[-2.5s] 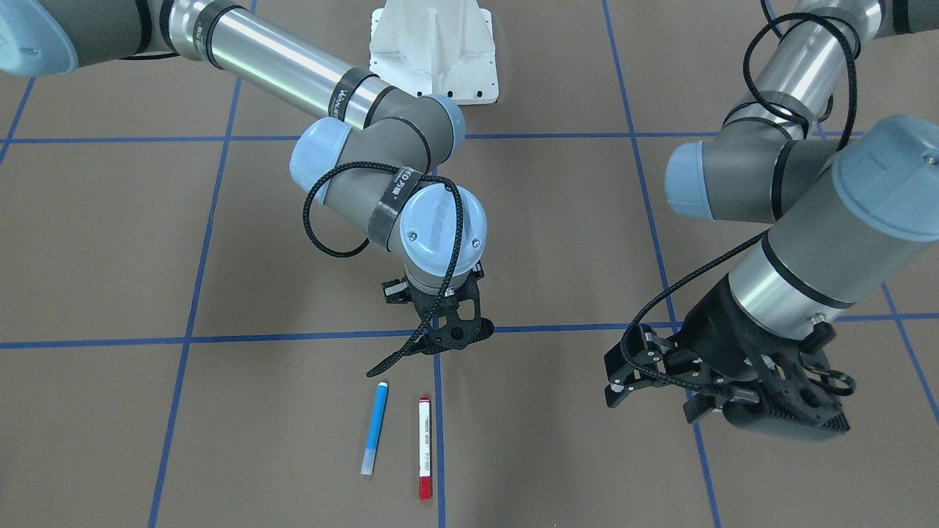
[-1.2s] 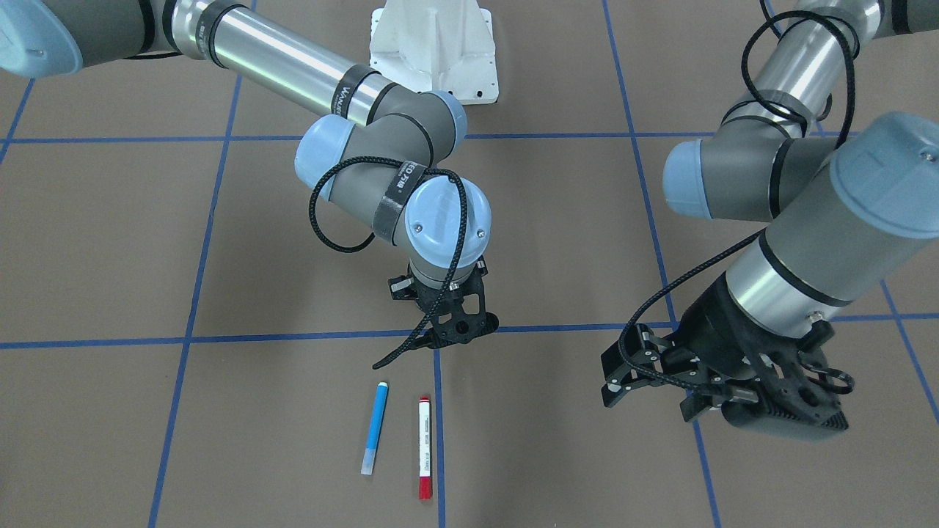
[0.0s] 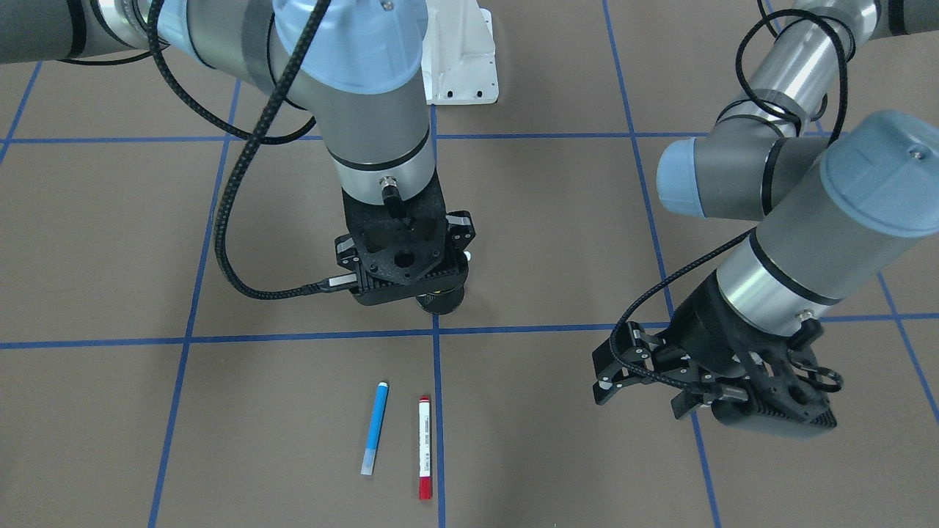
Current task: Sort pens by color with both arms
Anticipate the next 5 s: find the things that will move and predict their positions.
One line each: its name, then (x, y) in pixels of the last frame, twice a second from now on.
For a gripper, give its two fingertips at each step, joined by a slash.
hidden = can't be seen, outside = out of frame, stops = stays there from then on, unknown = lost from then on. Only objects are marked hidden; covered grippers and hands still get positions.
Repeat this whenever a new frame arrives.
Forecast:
green marker pen: hidden hidden hidden (412, 450) (427, 455) (439, 460) (446, 463) (449, 459) (446, 443) (443, 434) (439, 433)
robot's left gripper: (673, 411)/(601, 396) (685, 405)/(615, 392) (690, 397)/(622, 385) (691, 394)/(625, 383) (698, 394)/(635, 384) (705, 395)/(643, 386) (708, 396)/(647, 388) (710, 395)/(649, 388) (713, 394)/(653, 386) (713, 395)/(654, 387) (696, 397)/(634, 388)
robot's right gripper: (424, 299)/(408, 302) (431, 353)/(416, 355) (411, 392)/(396, 392) (420, 428)/(406, 428) (437, 434)/(423, 433) (459, 439)/(445, 439) (464, 444)/(450, 444) (462, 443)/(449, 443) (464, 440)/(450, 441) (497, 425)/(439, 431) (525, 422)/(458, 444)

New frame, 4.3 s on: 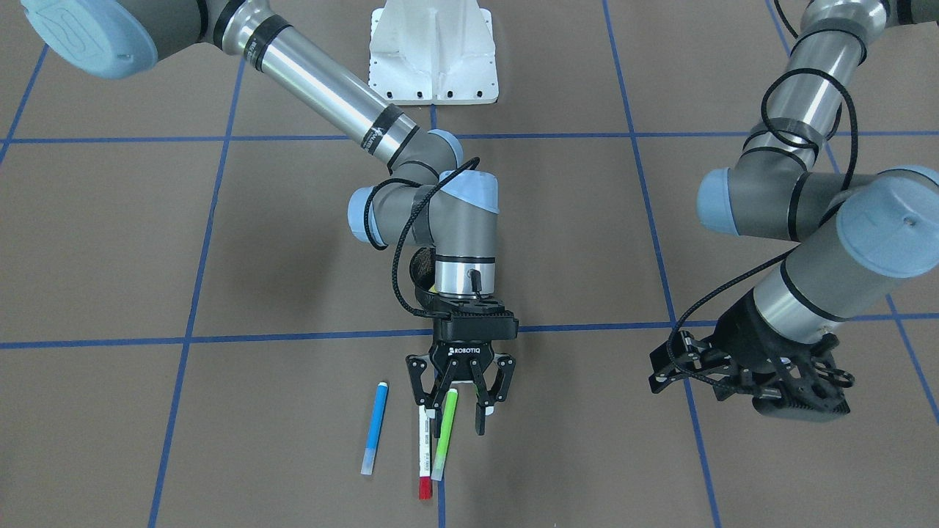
yellow marker pen: (445, 279) hidden hidden (445, 279) (445, 279) (445, 279) (445, 279) (445, 280) (446, 281) (448, 277) (456, 256)
robot's left gripper: (714, 394)/(654, 387) (708, 395)/(647, 387) (677, 396)/(613, 385) (583, 346)/(518, 323) (504, 326)/(445, 288) (481, 313)/(435, 272) (484, 294)/(443, 255) (476, 285)/(442, 249) (480, 283)/(453, 254) (471, 271)/(460, 261) (479, 246)/(471, 239)
robot's right gripper: (474, 437)/(442, 439) (523, 416)/(458, 432) (496, 429)/(424, 455) (374, 465)/(292, 501) (296, 468)/(210, 503) (242, 458)/(156, 488) (227, 455)/(142, 483) (213, 459)/(127, 485) stops

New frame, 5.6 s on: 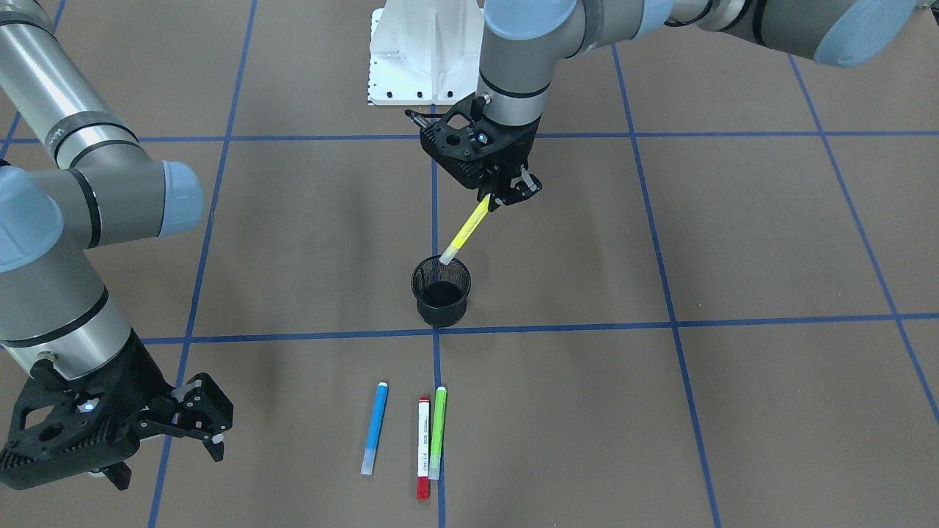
yellow marker pen: (467, 229) (467, 298) (468, 367) (468, 435) (476, 446) (484, 454) (480, 451) (473, 445) stops
robot's left gripper: (500, 204)/(492, 196) (521, 227)/(510, 220) (510, 323)/(497, 320) (480, 393)/(468, 392) (481, 412)/(469, 413) (489, 415)/(477, 416) (482, 410)/(471, 411) (492, 405)/(449, 406) (574, 437)/(507, 433) (733, 475)/(658, 472) (843, 453)/(771, 448)
robot's right gripper: (220, 456)/(133, 483) (227, 452)/(140, 479) (231, 450)/(144, 478) (229, 451)/(143, 478) (229, 451)/(143, 479) (228, 452)/(143, 479) (228, 453)/(143, 480) (227, 456)/(141, 483) (207, 465)/(114, 498) (87, 455)/outside outside

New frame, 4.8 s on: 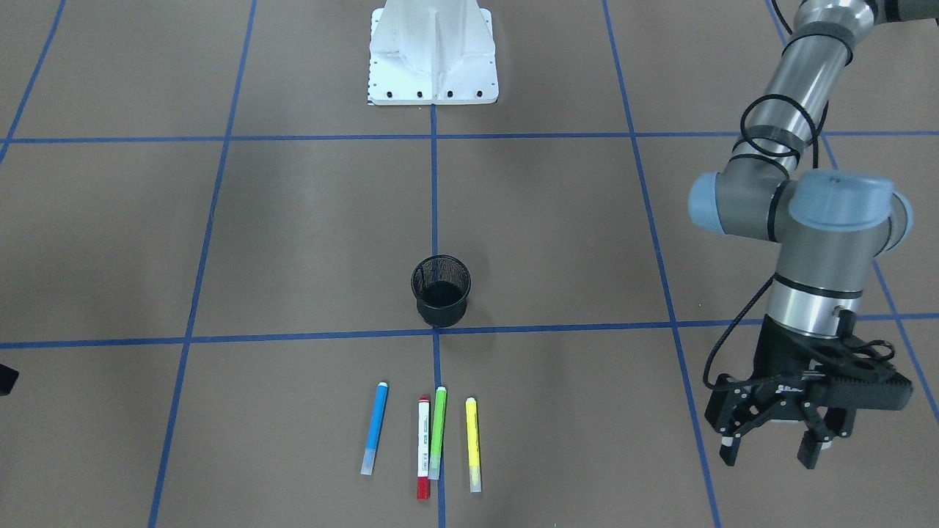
robot's left gripper: (801, 467)/(727, 463) (903, 435)/(834, 430) outside/(900, 385) outside/(928, 336) outside outside outside outside stops
robot's right gripper: (15, 388)/outside outside outside outside outside outside outside outside outside stops

